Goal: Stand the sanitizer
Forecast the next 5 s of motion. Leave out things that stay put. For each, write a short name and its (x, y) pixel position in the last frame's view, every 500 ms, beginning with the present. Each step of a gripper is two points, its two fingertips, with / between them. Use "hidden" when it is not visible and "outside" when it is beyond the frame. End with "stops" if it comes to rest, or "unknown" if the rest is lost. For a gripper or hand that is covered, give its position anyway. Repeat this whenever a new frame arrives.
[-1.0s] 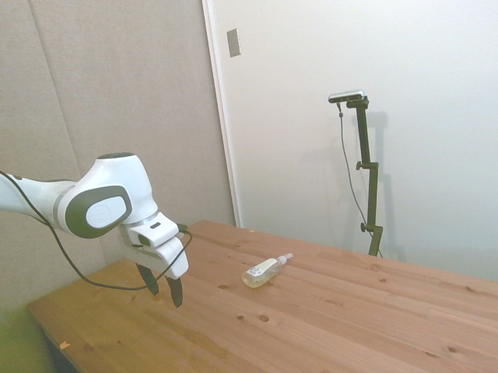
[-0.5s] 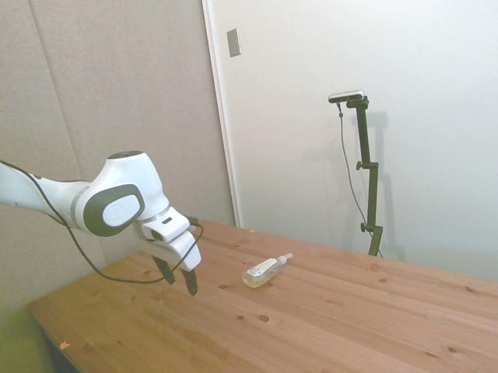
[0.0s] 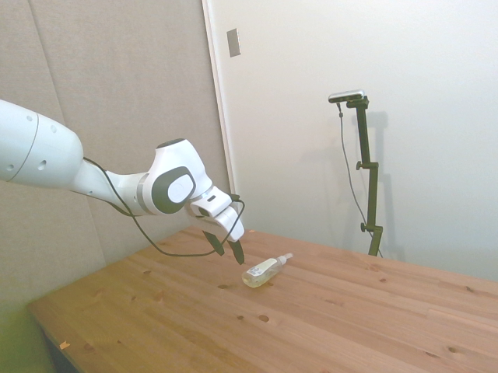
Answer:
clear sanitizer pump bottle: (264, 271) (264, 271) (264, 271) (264, 271) (264, 271) (264, 271) (264, 270) (266, 266) (266, 255) (258, 245) (245, 246)
gripper: (236, 260)/(218, 252) (266, 247)/(249, 240) (280, 249)/(264, 242) (288, 257)/(272, 250) (291, 262)/(276, 254) (294, 264)/(278, 256) (292, 264)/(282, 258) (288, 260)/(284, 258) (287, 234)/(284, 233) (272, 218)/(269, 217) (252, 222)/(250, 220)

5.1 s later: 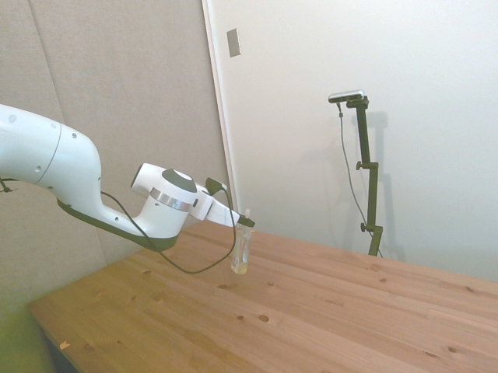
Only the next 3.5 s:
clear sanitizer pump bottle: (242, 247) (247, 251) (260, 242) (263, 249) (264, 252) stops
gripper: (251, 223)/(249, 221) (254, 226)/(252, 225) (264, 217)/(262, 216) (269, 225)/(267, 224) (269, 227)/(268, 226) (269, 229)/(265, 225) (269, 235)/(261, 227) (248, 261)/(237, 250)

